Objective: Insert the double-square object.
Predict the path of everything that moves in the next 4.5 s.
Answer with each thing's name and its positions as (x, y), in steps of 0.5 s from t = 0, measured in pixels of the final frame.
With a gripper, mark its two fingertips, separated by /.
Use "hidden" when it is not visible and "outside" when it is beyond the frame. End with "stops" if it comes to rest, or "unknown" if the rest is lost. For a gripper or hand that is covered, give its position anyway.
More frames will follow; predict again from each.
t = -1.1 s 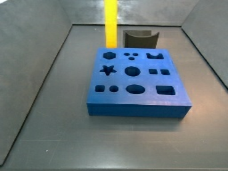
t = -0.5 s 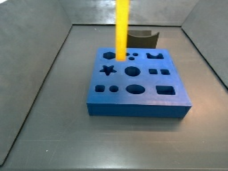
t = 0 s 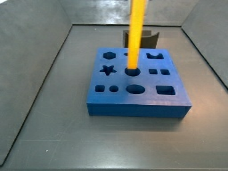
yellow double-square peg: (136, 32) (152, 27) (168, 25) (169, 26) (171, 28) (172, 30) (171, 30) (168, 39) (169, 43) (169, 47)
gripper: (146, 13)/(126, 13) (164, 9)/(145, 9) (180, 7)/(162, 6) (189, 12)/(171, 9) (184, 18)/(169, 14) (179, 20)/(169, 15) (175, 22)/(171, 15) (171, 30)/(167, 24) (170, 33)/(166, 26) (173, 38)/(169, 31)

